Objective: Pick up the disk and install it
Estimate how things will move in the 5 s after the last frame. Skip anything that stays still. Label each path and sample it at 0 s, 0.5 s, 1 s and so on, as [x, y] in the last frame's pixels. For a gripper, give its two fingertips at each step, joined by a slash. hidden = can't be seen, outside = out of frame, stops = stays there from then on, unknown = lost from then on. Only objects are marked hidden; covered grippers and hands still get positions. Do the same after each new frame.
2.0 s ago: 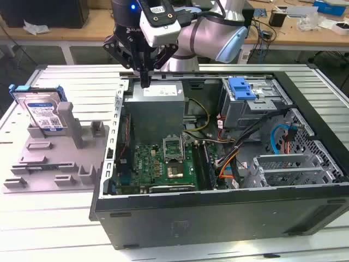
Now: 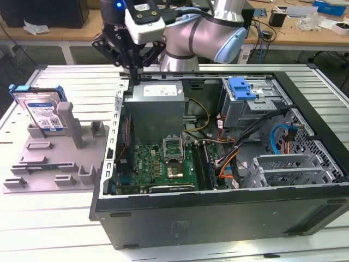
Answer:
gripper: [141, 86]/[141, 86] [133, 86]/[133, 86] [121, 84]/[121, 84] [113, 81]/[113, 81] [104, 78]/[103, 78] [91, 77]/[90, 77] [78, 76]/[77, 76] [68, 76]/[68, 76] [57, 75]/[56, 75] [47, 74]/[47, 74] [43, 75]/[42, 75]

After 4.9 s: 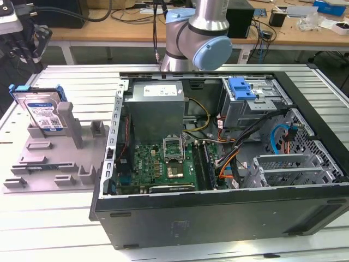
gripper: [43, 75]/[42, 75] [42, 75]/[42, 75] [42, 75]/[42, 75] [42, 75]/[42, 75] [40, 75]/[40, 75] [40, 75]/[39, 75] [39, 75]/[39, 75] [41, 74]/[35, 75] [46, 73]/[28, 76] stops

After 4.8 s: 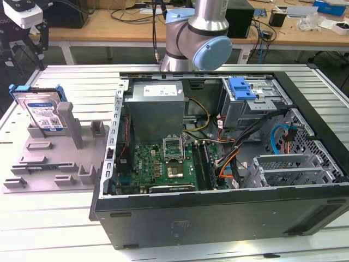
gripper: [45, 72]/[27, 77] [44, 72]/[27, 77] [44, 71]/[27, 78] [43, 71]/[27, 78] [41, 71]/[27, 79] [40, 71]/[27, 80] [39, 71]/[28, 81] [38, 71]/[29, 81] [36, 72]/[29, 81] stops

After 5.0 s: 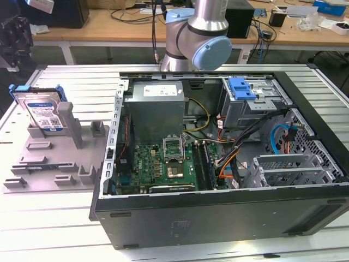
gripper: [34, 73]/[28, 83] [30, 74]/[24, 84] [30, 76]/[23, 86] [30, 79]/[24, 89] [31, 81]/[25, 91] [32, 84]/[27, 94] [33, 86]/[28, 96] [33, 86]/[28, 96] [34, 87]/[29, 97] stops

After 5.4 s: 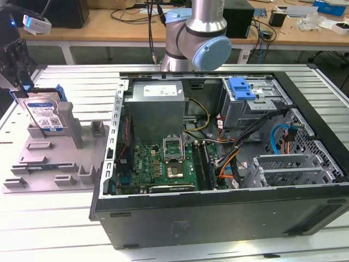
gripper: [33, 90]/[29, 100] [34, 91]/[29, 101] [34, 92]/[30, 102] [35, 94]/[31, 104] [36, 95]/[32, 105] [36, 96]/[32, 106] stops

